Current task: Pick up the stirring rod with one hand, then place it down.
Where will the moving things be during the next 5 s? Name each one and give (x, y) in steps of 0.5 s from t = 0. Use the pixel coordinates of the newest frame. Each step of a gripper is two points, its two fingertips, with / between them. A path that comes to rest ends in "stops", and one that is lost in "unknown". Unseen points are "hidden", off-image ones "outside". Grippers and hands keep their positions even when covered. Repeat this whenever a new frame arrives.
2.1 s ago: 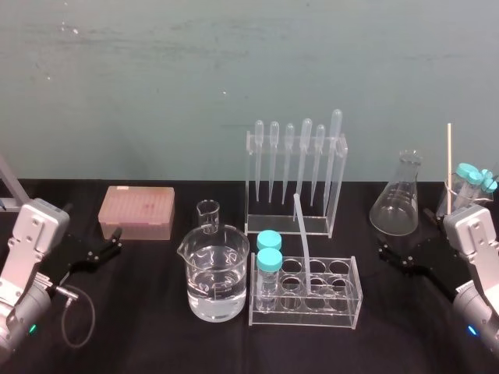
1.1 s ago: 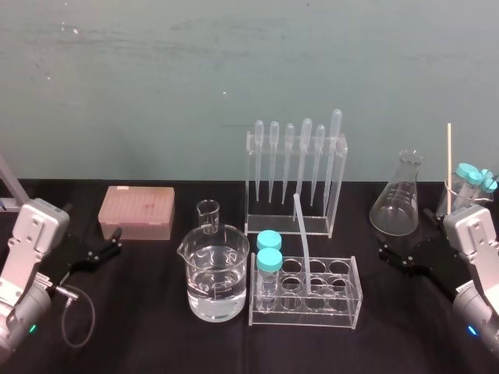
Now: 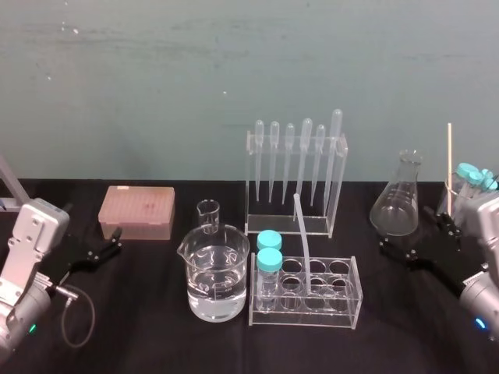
translucent white stirring rod: (305, 244) (305, 244) (305, 244) (305, 244) (305, 244) (305, 244) (306, 240) (312, 227) (330, 185) (352, 135) (357, 122)
robot's right gripper: (379, 229)/(421, 209) (327, 236)/(355, 209) (287, 232)/(313, 200) (271, 230)/(297, 200) (271, 229)/(295, 201) (277, 221)/(289, 207) (285, 217)/(287, 214) (290, 207)/(293, 204) (329, 122)/(332, 120) (350, 80)/(352, 78) (346, 83)/(349, 80)

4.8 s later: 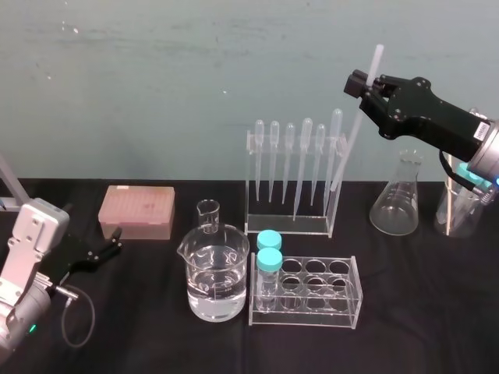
translucent white stirring rod: (358, 119) (356, 125) (353, 132) (351, 135) (349, 139) (347, 142) (345, 148) (334, 189) (325, 207) (317, 222) (310, 237)
robot's right gripper: (347, 80)/(350, 78) (346, 87)/(348, 85) (342, 94)/(344, 91) (339, 98)/(342, 96) (336, 101)/(338, 99) (334, 104)/(336, 102) (331, 112)/(333, 109) (318, 155)/(321, 153) (308, 176)/(311, 174) (300, 191)/(302, 188) (292, 210)/(294, 208)

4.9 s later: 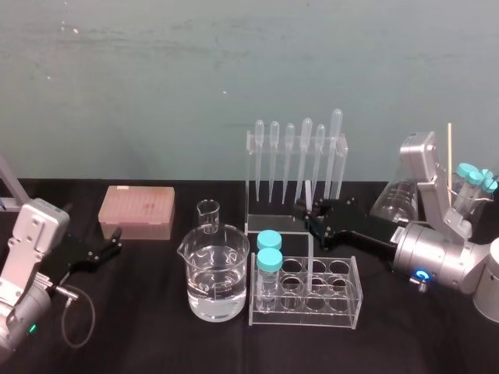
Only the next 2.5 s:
robot's right gripper: (293, 206)/(295, 204) (291, 215)/(293, 213) (290, 215)/(294, 211) (281, 220)/(297, 203) (277, 226)/(303, 199) (338, 201)/(375, 181)

